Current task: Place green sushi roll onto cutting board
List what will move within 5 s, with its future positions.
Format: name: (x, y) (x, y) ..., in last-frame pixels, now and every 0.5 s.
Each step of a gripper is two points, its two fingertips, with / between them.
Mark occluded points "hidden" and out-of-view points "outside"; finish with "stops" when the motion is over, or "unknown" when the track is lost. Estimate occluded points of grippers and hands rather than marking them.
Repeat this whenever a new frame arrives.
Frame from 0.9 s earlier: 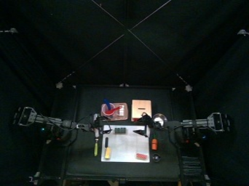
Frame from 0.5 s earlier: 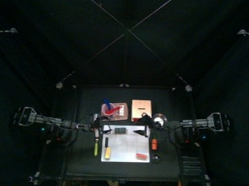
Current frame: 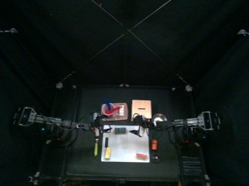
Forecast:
green sushi roll: (120, 131) (120, 131) (120, 131) (120, 131) (120, 132) (123, 133) (127, 136) (130, 137) (130, 139) stops
robot's left gripper: (110, 119)/(111, 129) (103, 113)/(105, 122) (101, 114)/(103, 123) (100, 114)/(103, 123) (100, 114)/(102, 123) (100, 114)/(102, 123) (100, 114)/(102, 123) (99, 112)/(102, 120) (99, 110)/(102, 118) (98, 109)/(102, 117) (96, 108)/(100, 116)
robot's right gripper: (130, 132)/(131, 123) (123, 132)/(124, 123) (121, 133)/(122, 124) (121, 136)/(122, 128) (120, 136)/(121, 129) (123, 136)/(125, 130) (126, 141)/(129, 136) (129, 137)/(135, 135) (127, 140)/(133, 140) (124, 140)/(131, 140) (123, 138)/(131, 138)

